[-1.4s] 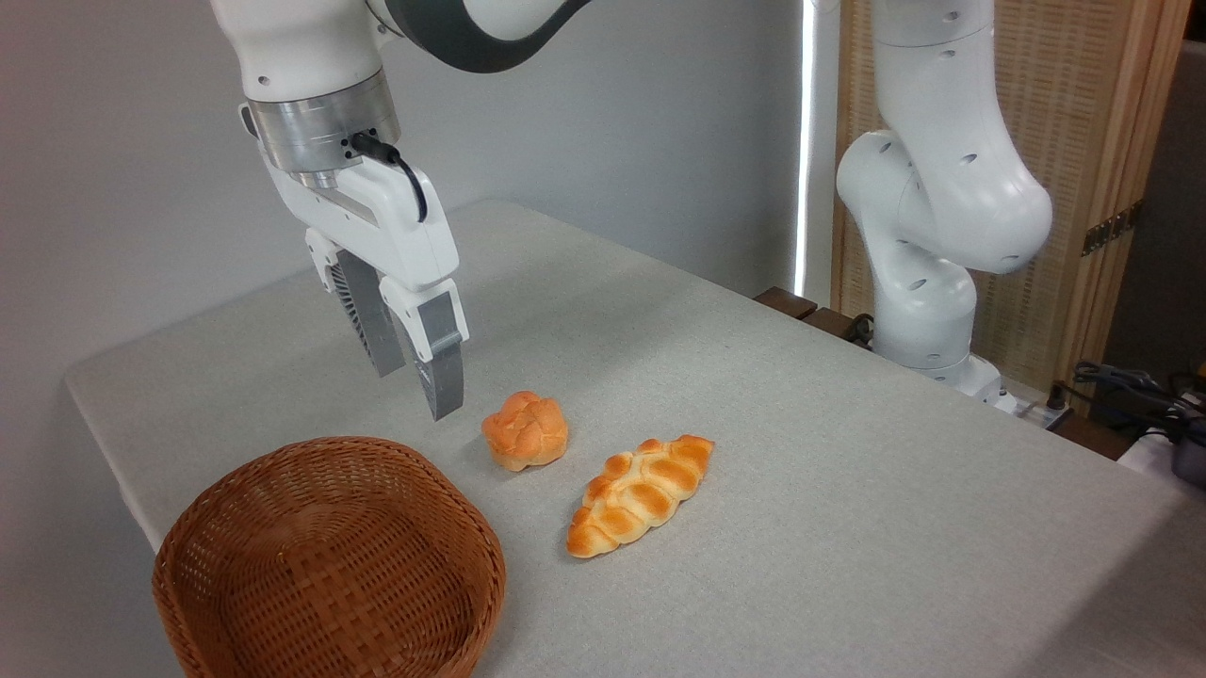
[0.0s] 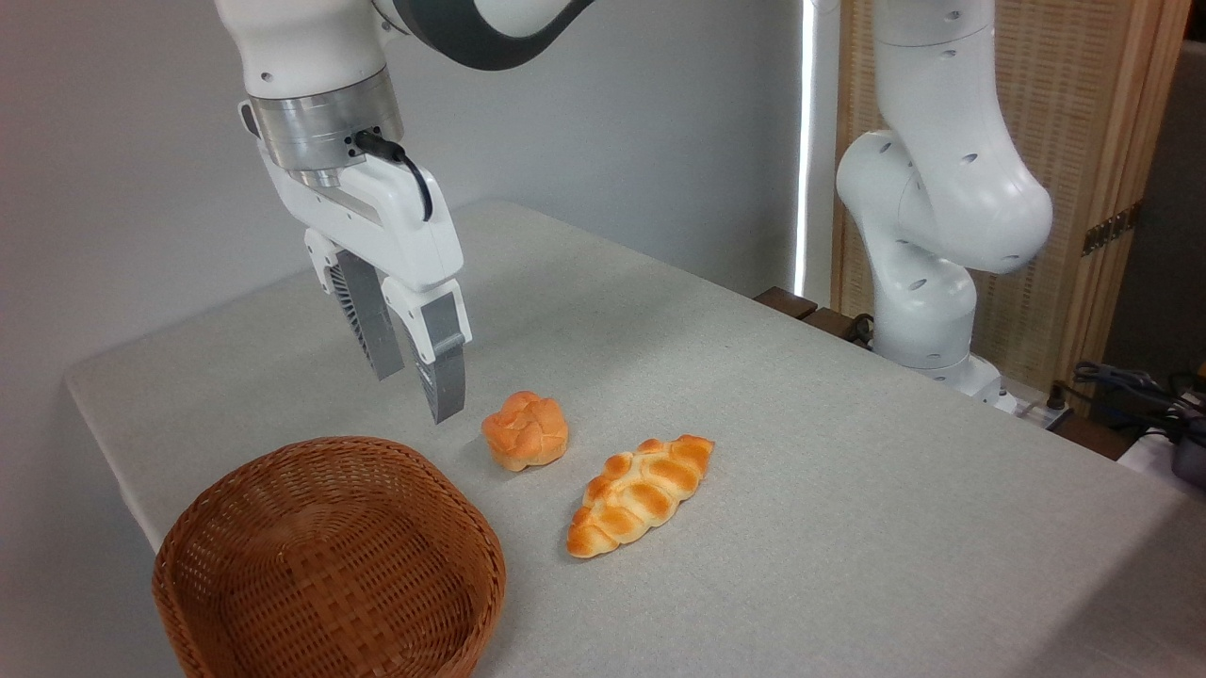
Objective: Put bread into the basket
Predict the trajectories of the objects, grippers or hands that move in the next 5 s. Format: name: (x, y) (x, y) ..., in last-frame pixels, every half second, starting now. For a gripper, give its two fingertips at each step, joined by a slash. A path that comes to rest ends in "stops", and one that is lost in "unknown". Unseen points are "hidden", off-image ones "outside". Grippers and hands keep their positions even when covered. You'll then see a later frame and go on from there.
round bread roll: (526, 431) (526, 431) (526, 431) (526, 431) (526, 431) (526, 431) (526, 431) (523, 434) (517, 437) (489, 427) (456, 414)
white robot gripper with grey fingers: (392, 373)/(449, 416) (390, 369)/(450, 412) (392, 373)/(456, 418) (405, 375)/(465, 420) (480, 377)/(533, 414) (509, 390)/(556, 431) (510, 410)/(551, 450) (508, 419)/(544, 458) (504, 421)/(537, 458) (477, 410)/(507, 445) (445, 395)/(473, 429)

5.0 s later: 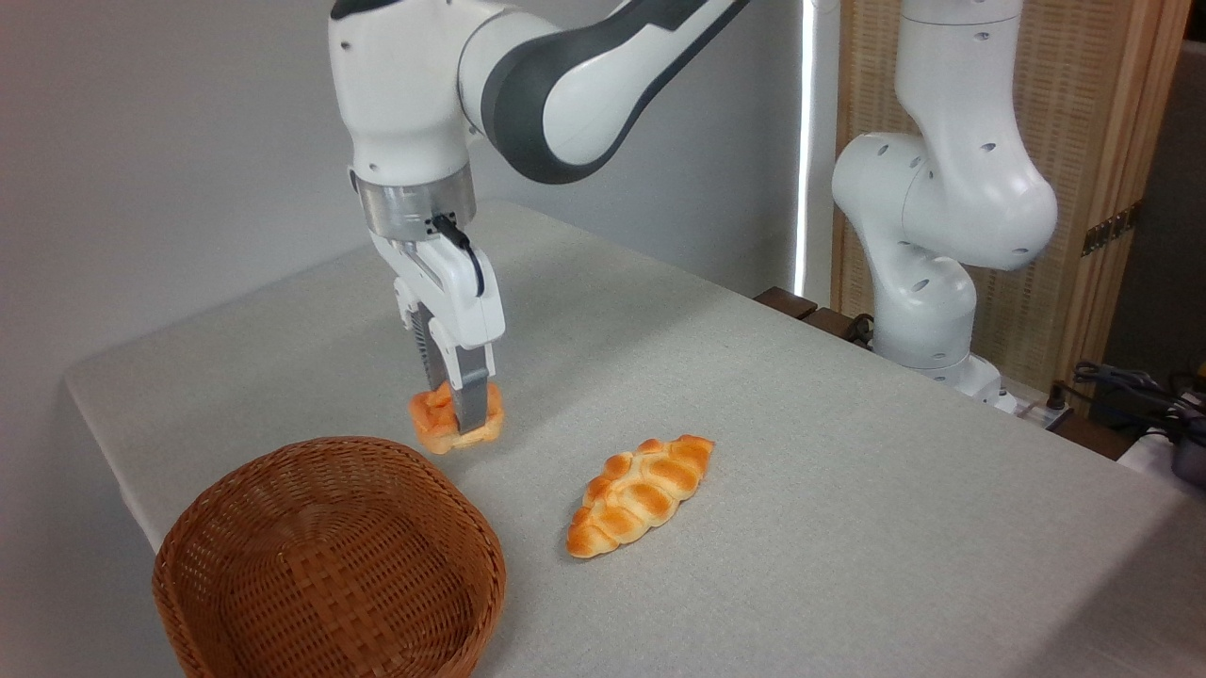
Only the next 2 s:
round bread roll: (456, 414) (389, 434) (341, 454) (354, 552) (356, 527)
white robot gripper with grey fingers: (445, 395)/(473, 429) (376, 410)/(409, 454) (328, 426)/(364, 478) (311, 428)/(362, 486) (373, 403)/(424, 456)

